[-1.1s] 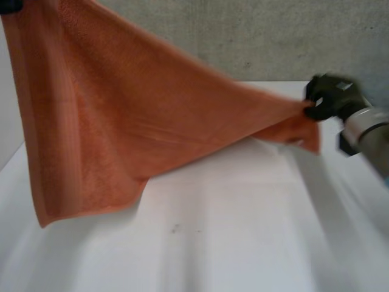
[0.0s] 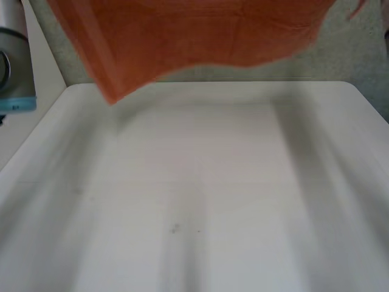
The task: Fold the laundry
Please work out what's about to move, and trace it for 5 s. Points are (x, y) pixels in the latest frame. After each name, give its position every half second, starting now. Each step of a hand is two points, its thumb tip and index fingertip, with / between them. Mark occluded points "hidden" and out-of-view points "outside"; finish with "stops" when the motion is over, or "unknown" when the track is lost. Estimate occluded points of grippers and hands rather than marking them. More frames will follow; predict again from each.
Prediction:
orange towel: (187, 29) (202, 136) (205, 134) (214, 156) (218, 165) (217, 154) (218, 159) (218, 159) (234, 160) (273, 168) (231, 167)
left robot hand: outside (78, 111)/(82, 106) (68, 109)/(74, 105) (58, 184)/(63, 176) (76, 152)/(83, 142) (97, 125)/(101, 97) (102, 135)/(105, 77) (106, 159)/(109, 102) (106, 161)/(110, 104) (110, 162)/(114, 104) (131, 162)/(141, 102)
right robot hand: outside (284, 163)/(281, 155) (306, 176)/(311, 162) (367, 186)/(354, 170) (341, 149)/(328, 135) (323, 133)/(318, 105) (334, 158)/(331, 117) (348, 184)/(343, 166) (378, 171)/(373, 158) (351, 134)/(342, 117) (222, 191)/(198, 153)

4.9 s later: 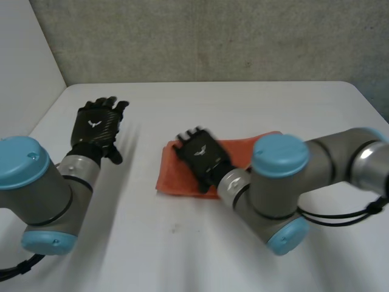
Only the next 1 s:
orange towel: (230, 167) (236, 168) (193, 169)
left robot hand: (119, 162)/(127, 103) (178, 161)/(194, 101) (140, 148)/(147, 85)
right robot hand: (202, 191)/(174, 148) (301, 190)/(295, 173) (170, 204)/(148, 181)

